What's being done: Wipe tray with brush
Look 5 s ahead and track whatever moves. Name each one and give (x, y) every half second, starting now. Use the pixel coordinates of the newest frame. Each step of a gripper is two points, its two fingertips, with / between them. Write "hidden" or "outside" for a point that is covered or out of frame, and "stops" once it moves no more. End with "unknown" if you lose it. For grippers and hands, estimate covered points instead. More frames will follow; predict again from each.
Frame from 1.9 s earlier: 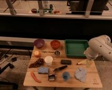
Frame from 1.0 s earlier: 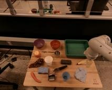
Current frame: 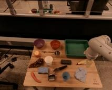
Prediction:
robot's right gripper: (87, 66)/(84, 53) (87, 66)/(84, 53) (87, 66)/(84, 53) (83, 67)/(80, 54) (78, 67)/(73, 54) (76, 67)/(71, 55) (73, 69)/(67, 57) (70, 69)/(63, 58) (67, 69)/(61, 58) (65, 70)/(59, 59) (63, 69)/(58, 58)

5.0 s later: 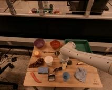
robot's right gripper: (63, 69)/(58, 58) (62, 69)/(58, 58) (62, 70)/(58, 59) (62, 70)/(58, 60) (62, 70)/(58, 60) (63, 71)/(59, 61) (63, 71)/(60, 61) (63, 72)/(59, 62) (62, 74)/(58, 64) (61, 73)/(58, 66) (60, 69)/(59, 68)

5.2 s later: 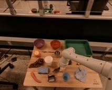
black-handled brush: (56, 73) (56, 72) (57, 69) (61, 64) (65, 60) (66, 58) (67, 58) (70, 55) (74, 53) (78, 51) (80, 49)
robot's right gripper: (59, 69)/(59, 68) (59, 67)/(59, 66) (60, 64)/(59, 63) (61, 60)/(61, 59) (69, 54)/(68, 53) (71, 53)/(70, 53) (70, 53)/(70, 52) (78, 51)/(78, 50) (87, 47)/(87, 47) (86, 47)/(86, 47) (86, 46)/(86, 45)

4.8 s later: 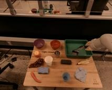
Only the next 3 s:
black-handled brush: (80, 50) (80, 48) (84, 47) (86, 48) (87, 49) (87, 50) (86, 50)
robot's right gripper: (86, 47)/(86, 46) (86, 45)/(86, 44) (91, 45)/(91, 44) (92, 45)/(93, 44) (94, 46)/(95, 45) (94, 47)/(94, 46) (91, 47)/(92, 46)

